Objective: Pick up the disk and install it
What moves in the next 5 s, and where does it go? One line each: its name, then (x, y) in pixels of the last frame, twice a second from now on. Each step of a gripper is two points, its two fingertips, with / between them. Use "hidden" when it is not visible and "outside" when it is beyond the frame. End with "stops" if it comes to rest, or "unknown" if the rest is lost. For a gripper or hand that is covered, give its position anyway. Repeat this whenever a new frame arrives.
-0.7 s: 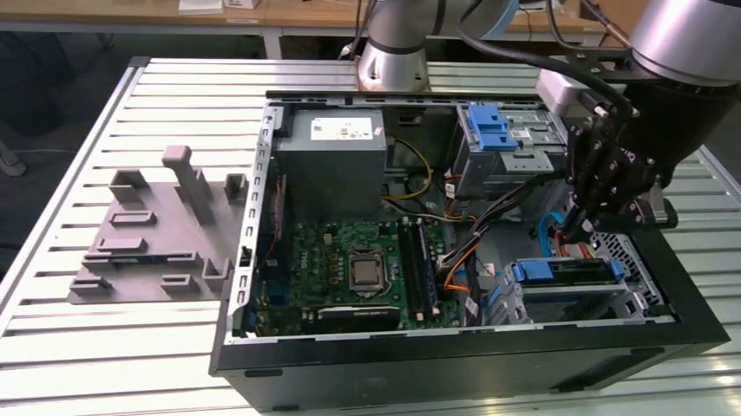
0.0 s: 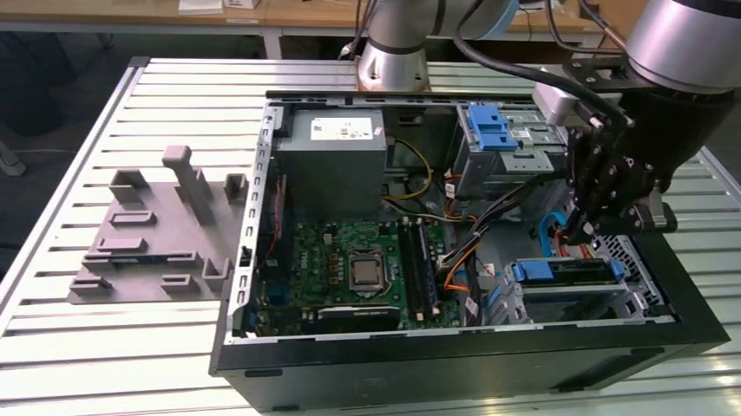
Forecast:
gripper: (577, 232)/(580, 237) (575, 235)/(578, 241) (576, 241)/(578, 246) (576, 245)/(579, 250) (577, 248)/(579, 254) stops

